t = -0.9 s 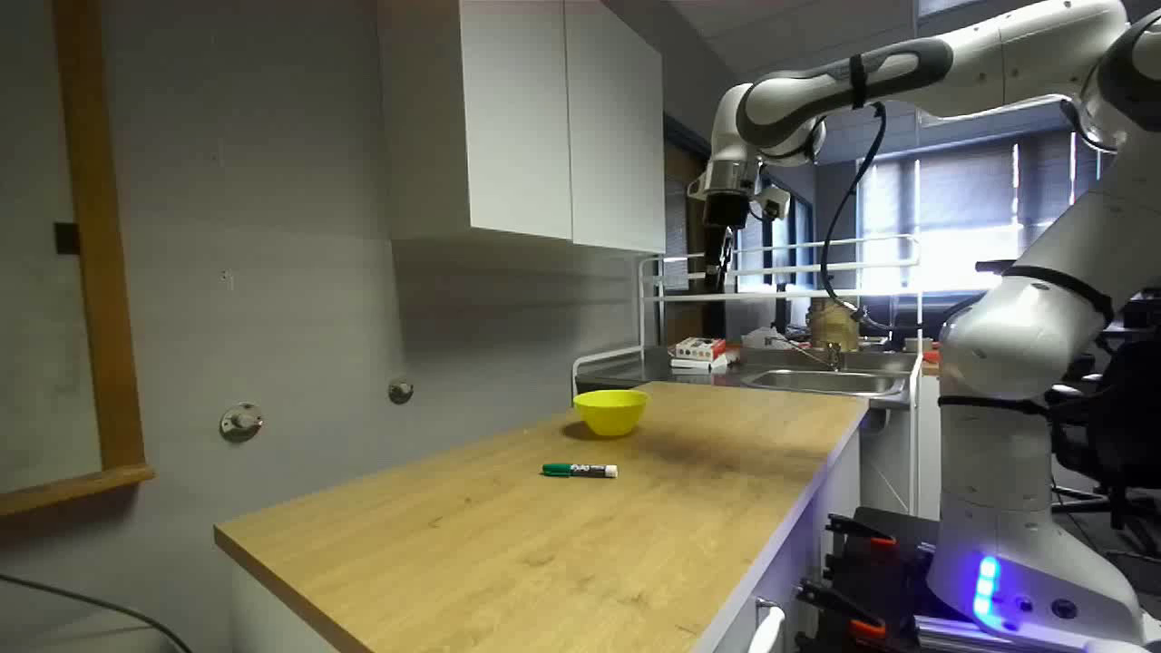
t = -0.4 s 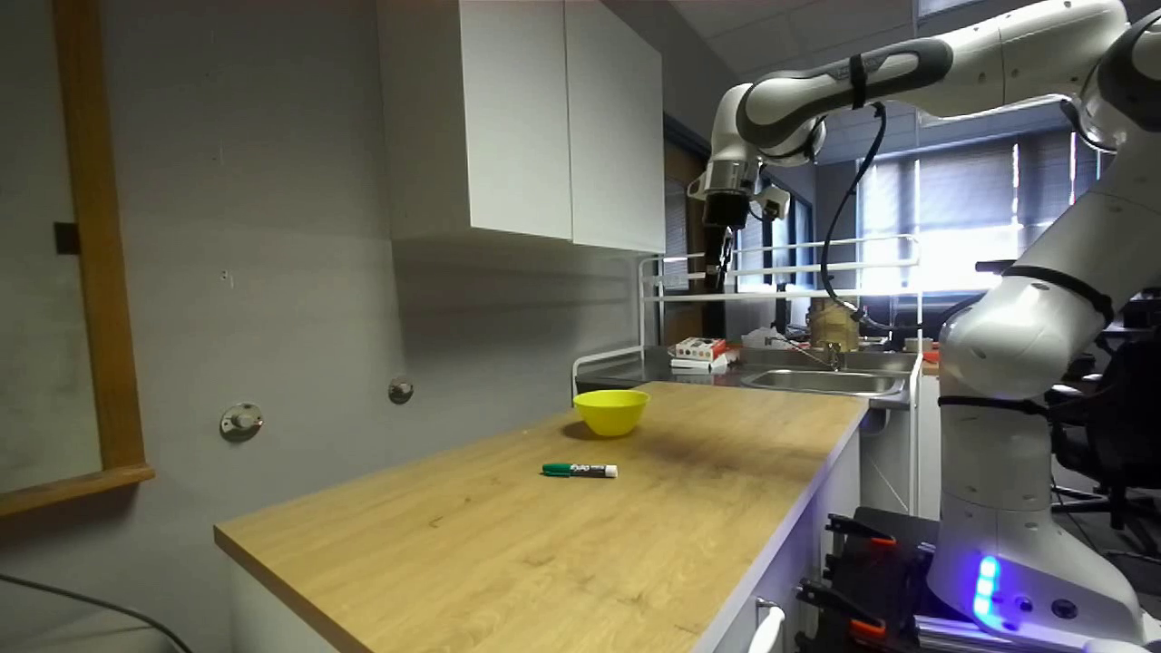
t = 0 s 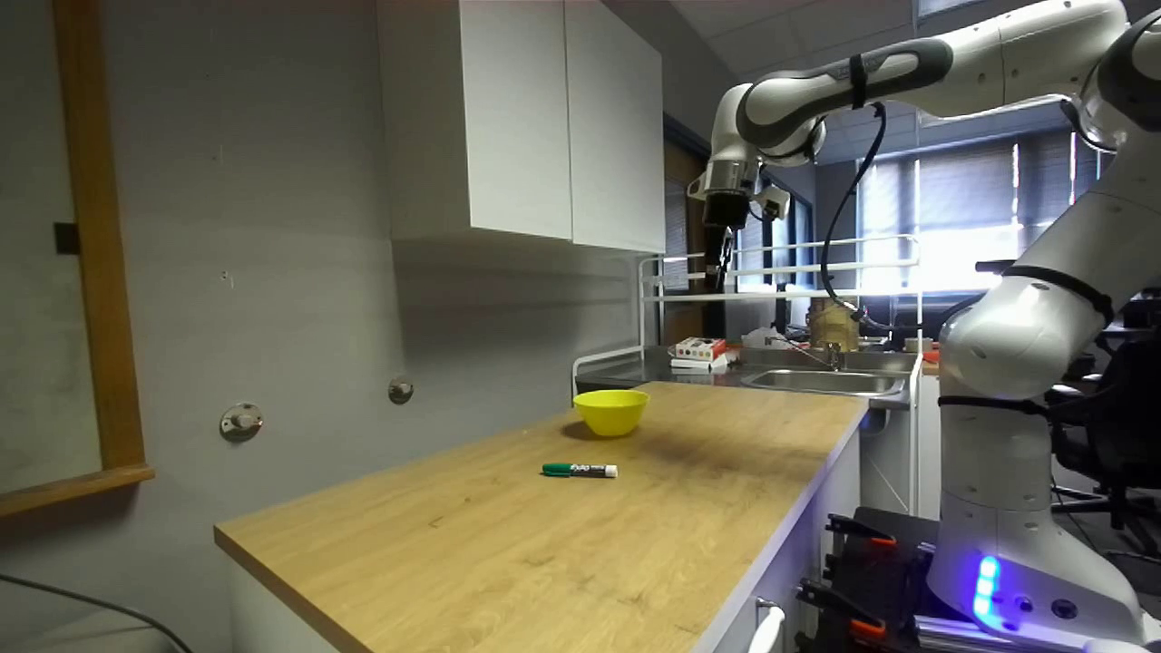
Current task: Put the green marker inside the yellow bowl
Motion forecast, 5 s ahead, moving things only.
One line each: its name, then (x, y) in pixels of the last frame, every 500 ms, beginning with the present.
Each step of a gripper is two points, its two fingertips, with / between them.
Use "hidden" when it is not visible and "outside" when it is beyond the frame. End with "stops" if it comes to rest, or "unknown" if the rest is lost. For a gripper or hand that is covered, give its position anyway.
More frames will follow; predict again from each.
gripper: (717, 290)/(710, 288) (699, 295)/(692, 295) (635, 311)/(631, 315) (581, 326)/(573, 332) (571, 363)/(561, 370) (575, 391)/(567, 399) (588, 412)/(580, 421) (590, 415)/(583, 425) (580, 421)/(575, 432) (575, 441)/(567, 457) (582, 460)/(573, 479)

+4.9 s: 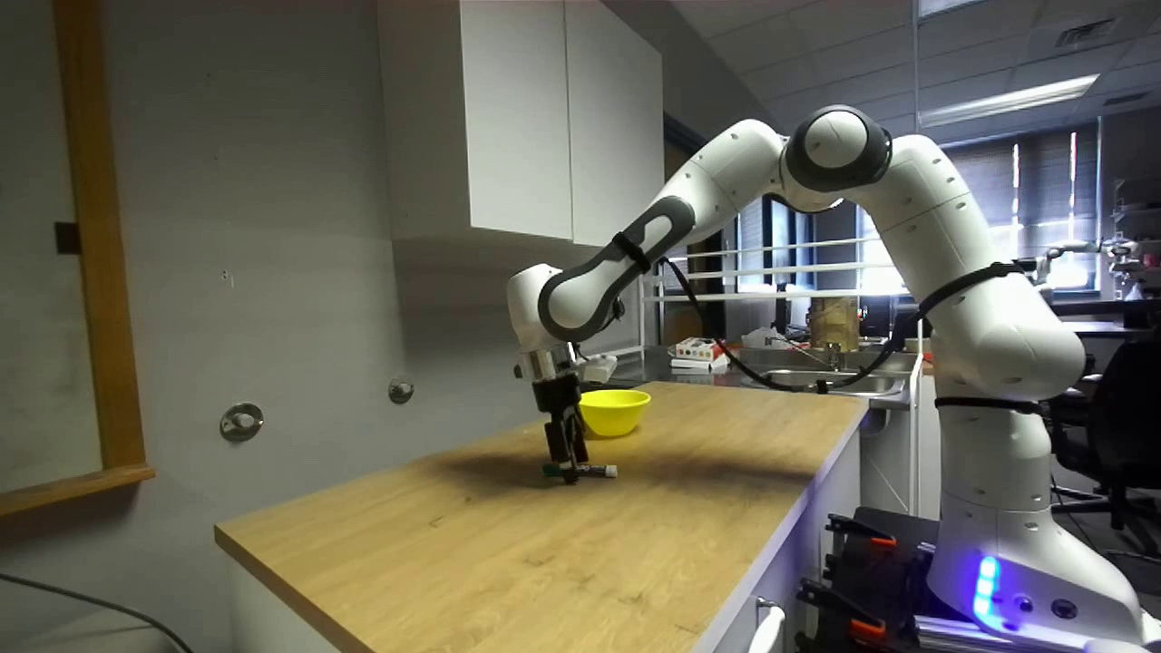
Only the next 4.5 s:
green marker: (579, 470) (580, 470) (579, 448) (570, 360) (568, 355) (566, 357) (571, 374) (579, 385) (582, 397) hidden
gripper: (582, 458)/(573, 477) (577, 462)/(572, 473) (576, 447)/(573, 453) (565, 356)/(562, 362) (563, 326)/(559, 331) (570, 358)/(564, 363) (578, 375)/(572, 380) (587, 386)/(580, 390) (595, 393)/(580, 403) (600, 376)/(573, 393)

